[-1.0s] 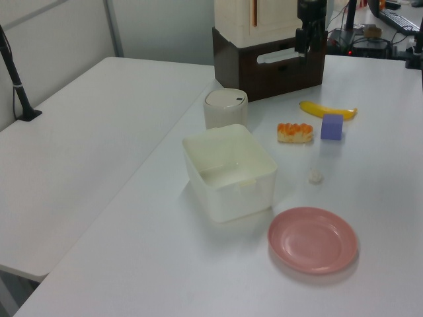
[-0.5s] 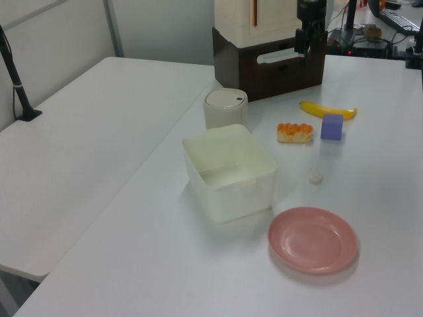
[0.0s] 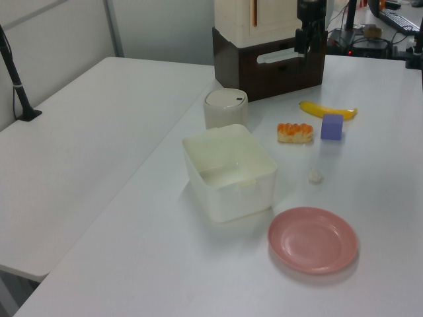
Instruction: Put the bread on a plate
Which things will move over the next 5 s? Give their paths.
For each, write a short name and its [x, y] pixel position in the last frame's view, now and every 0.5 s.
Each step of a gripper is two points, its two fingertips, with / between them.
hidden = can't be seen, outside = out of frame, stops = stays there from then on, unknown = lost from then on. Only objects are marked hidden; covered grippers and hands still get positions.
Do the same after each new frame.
bread with orange topping: [295, 133] [295, 133] [295, 133] [295, 133] [295, 133] [295, 133] [295, 133] [295, 133] [295, 134] [291, 133] [290, 120]
gripper: [316, 51]/[304, 64] [316, 51]/[303, 64] [316, 51]/[303, 64] [316, 49]/[305, 62] [315, 52]/[306, 65] [312, 67]/[305, 80] [310, 93]/[306, 107] [311, 112]/[309, 127] [310, 119]/[309, 133] [302, 135]/[302, 138] [299, 119]/[299, 120]

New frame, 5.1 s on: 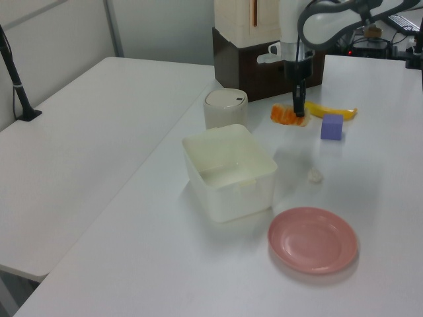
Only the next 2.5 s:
bread with orange topping: [290, 116] [299, 159] [300, 193] [310, 247] stops
gripper: [301, 117]/[301, 118] [311, 155]/[312, 157] [313, 192]/[313, 195] [310, 207]/[313, 226] [300, 135]/[297, 155] [306, 71]/[295, 84]

